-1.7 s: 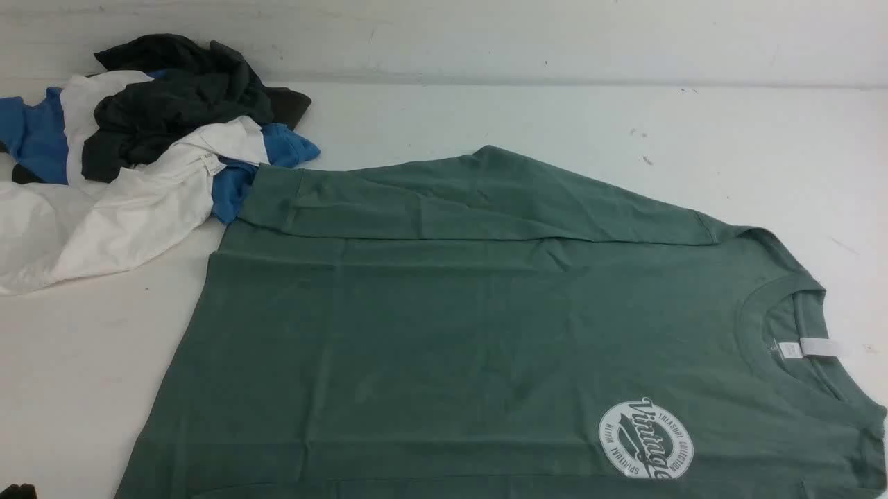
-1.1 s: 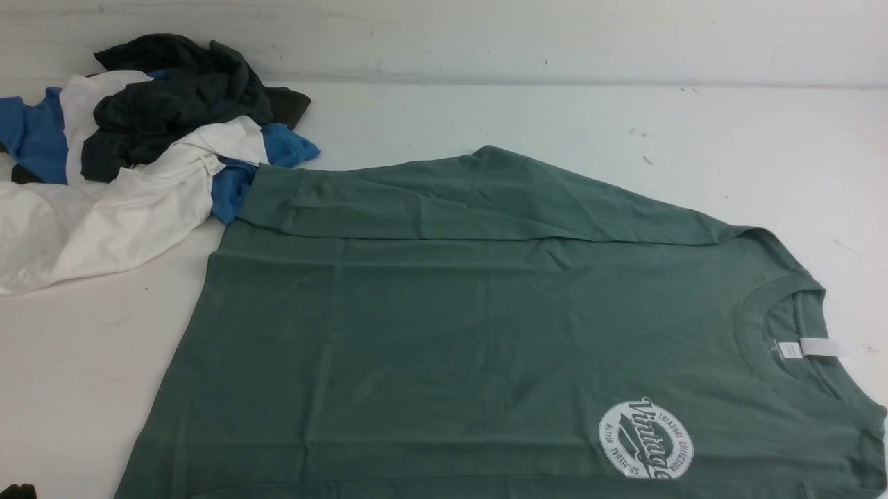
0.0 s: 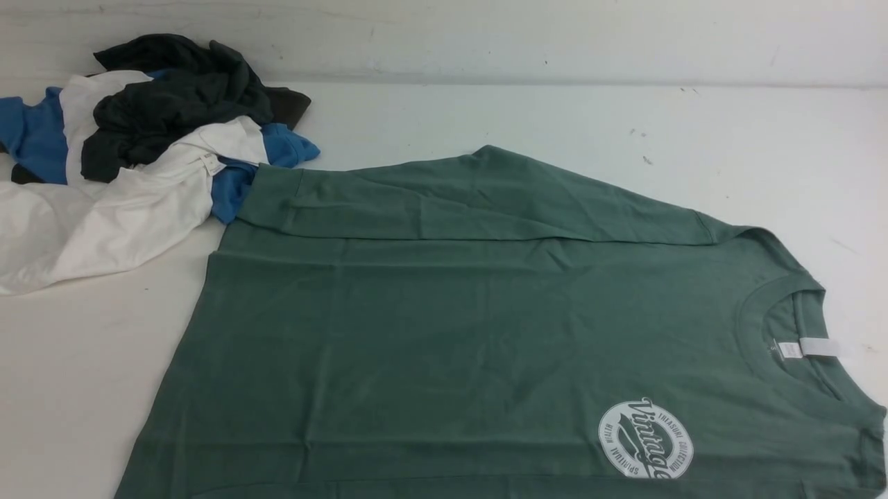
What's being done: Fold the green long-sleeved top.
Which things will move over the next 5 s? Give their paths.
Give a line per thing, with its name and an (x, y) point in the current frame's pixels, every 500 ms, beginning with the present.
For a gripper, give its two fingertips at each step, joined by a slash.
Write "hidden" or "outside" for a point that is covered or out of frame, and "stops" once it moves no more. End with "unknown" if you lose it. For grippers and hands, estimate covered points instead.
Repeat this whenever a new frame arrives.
green long-sleeved top: (488, 358) (488, 358) (488, 358) (488, 358) (488, 358) (489, 358) (490, 358) (487, 356) (462, 335) stops
robot's left gripper: outside outside outside outside outside outside outside (159, 369)/(160, 369) (177, 109)/(178, 109) (212, 187)/(213, 187) (213, 204)/(214, 204)
robot's right gripper: outside outside (871, 428)/(872, 428) (804, 424)/(804, 424) (802, 420)/(802, 420) (801, 420)/(802, 420) (801, 420)/(802, 420) (802, 412)/(803, 412) (796, 391)/(796, 391) (795, 387)/(796, 387) (704, 428)/(704, 428)

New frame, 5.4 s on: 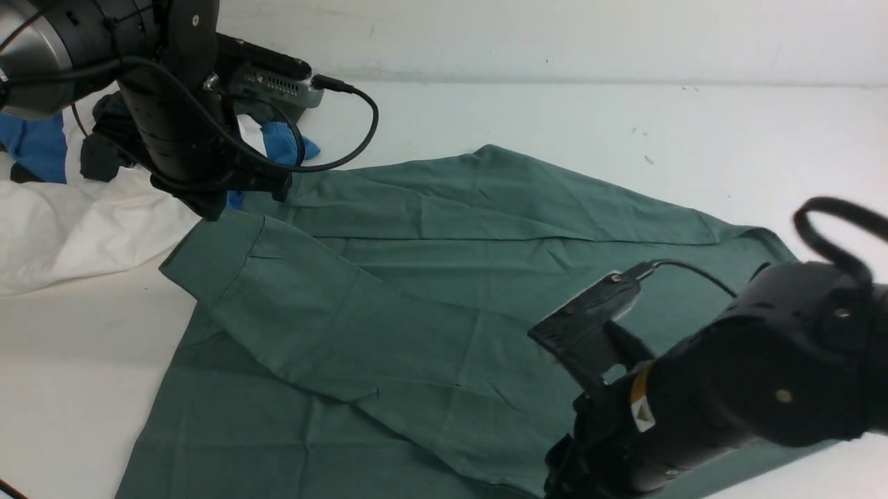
green long-sleeved top: (463, 341) (465, 341) (466, 342) (477, 348) stops
robot's left gripper: (212, 207)/(212, 208) (220, 226)/(221, 227) (214, 236)/(214, 237) (213, 261)/(213, 261) (189, 247)/(224, 259) (233, 208)/(247, 208) (238, 228)/(274, 230) (230, 205)/(266, 207) (249, 217)/(285, 216) (257, 212)/(289, 211) (264, 193)/(267, 193)
robot's right gripper: (564, 488)/(587, 466) outside/(562, 474) outside outside outside (702, 394)/(705, 392) (765, 352)/(765, 352) (762, 349)/(763, 349) (753, 339)/(753, 339) (752, 340)/(752, 340) (742, 337)/(742, 337)

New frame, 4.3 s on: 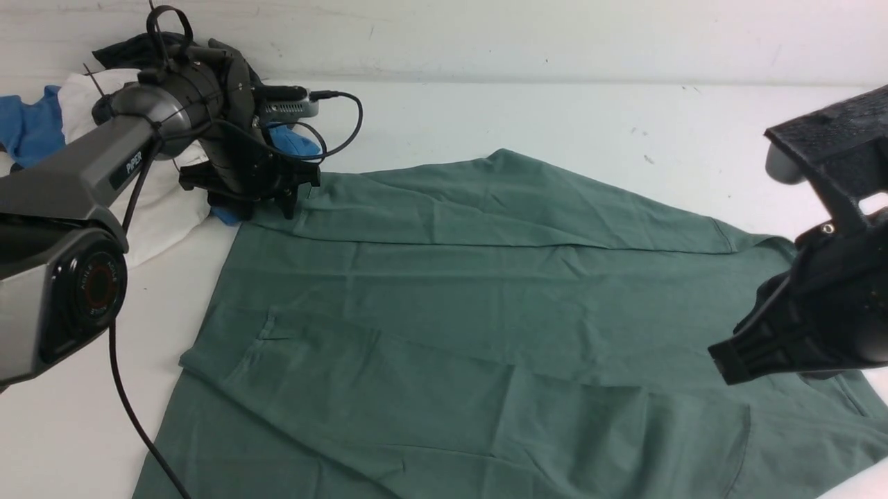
green long-sleeved top: (481, 351) (481, 348) (480, 346) (480, 351) (481, 360) (481, 363) (481, 365) (481, 366) (481, 366) (481, 366) (477, 374)
robot's left gripper: (254, 212)/(289, 211) (271, 207)/(274, 206) (266, 173)/(269, 173) (273, 141)/(276, 141) (188, 349)/(192, 349) (170, 413)/(184, 413) (101, 498)/outside outside outside outside outside
robot's right gripper: (752, 340)/(752, 340) (752, 340)/(752, 340) (759, 329)/(759, 329) (868, 288)/(868, 288) (818, 300)/(819, 300) (798, 306)/(798, 306) (797, 310)/(797, 310) (786, 315)/(786, 314) (766, 310)/(766, 310) (758, 313)/(758, 313) outside/(705, 498)

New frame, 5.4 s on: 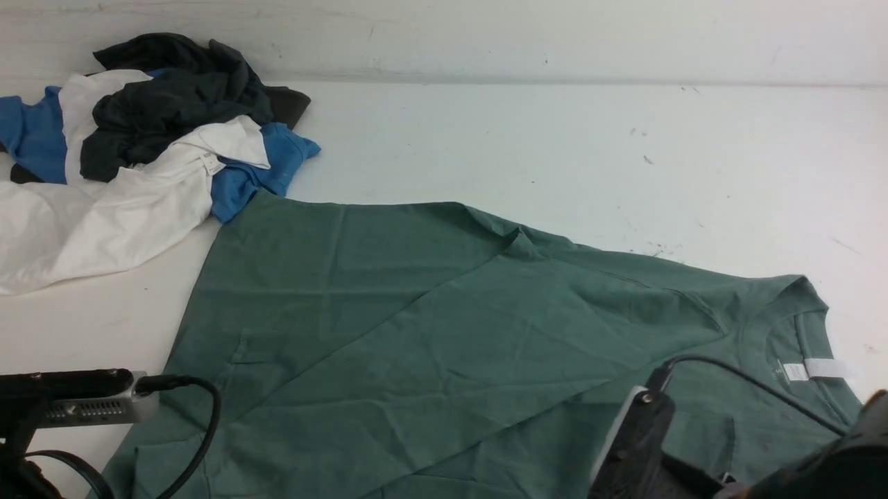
green long-sleeved top: (472, 380) (472, 380) (476, 368) (478, 347) (473, 322) (463, 310) stops
robot's left gripper: outside outside outside (110, 271)/(113, 270) (175, 226)/(178, 226) (184, 216)/(186, 216) (158, 203)/(185, 197) (158, 198)/(178, 196) (189, 230)/(228, 226) (210, 232)/(215, 231) (203, 208)/(204, 208)
robot's right gripper: outside outside outside (672, 286)/(675, 283) (593, 217)/(595, 215) (550, 223)/(553, 221) (523, 210)/(548, 193) (537, 188)/(570, 168) (534, 186)/(567, 166) (534, 191)/(567, 172) (526, 213)/(559, 195)

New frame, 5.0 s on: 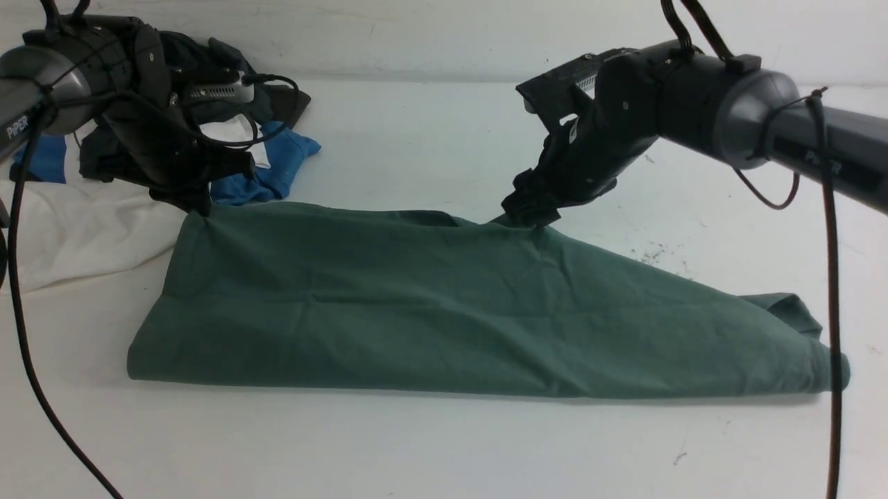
green long-sleeved top: (459, 305) (446, 273) (434, 241) (426, 225) (427, 234) (428, 242) (429, 245) (430, 244) (438, 246) (443, 247) (448, 248)
robot's left gripper: (203, 208)/(204, 208) (199, 194)/(201, 194) (158, 105)/(160, 105) (186, 133)/(187, 133) (160, 120)/(198, 121) (208, 118)/(208, 118) (286, 243)/(286, 243) (280, 255)/(280, 255) (282, 255)/(282, 255) (262, 89)/(262, 89) (219, 26)/(219, 26)
robot's right gripper: (526, 213)/(559, 195) (522, 226)/(550, 214) (537, 125)/(539, 124) (506, 141)/(509, 139) (498, 153)/(534, 132) (711, 121)/(714, 120) (751, 245)/(782, 248) (751, 269)/(759, 270) (772, 268)/(777, 269) (753, 271)/(820, 278) (782, 265)/(790, 266)

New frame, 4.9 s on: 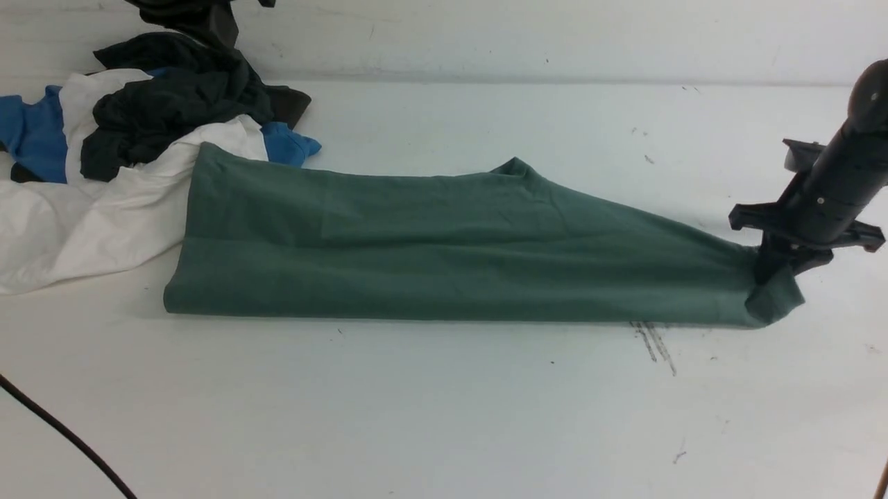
green long-sleeved top: (443, 247) (471, 252) (499, 256) (511, 259) (500, 259) (497, 261) (497, 261) (493, 261) (490, 261) (473, 259) (473, 259)
robot's left gripper: (224, 37)/(224, 37) outside outside outside outside (241, 174)/(241, 174) (321, 277)/(343, 273) (345, 294)/(354, 292) (329, 234)/(329, 234) (305, 249)/(309, 250) (249, 205)/(271, 208)
robot's right gripper: (762, 278)/(770, 279) outside (586, 110)/(595, 111) (409, 211)/(417, 212) (340, 205)/(387, 220) (546, 132)/(560, 131) (583, 218)/(583, 218) (536, 238)/(536, 238) (501, 289)/(501, 289) (514, 303)/(515, 303) (568, 233)/(569, 233)

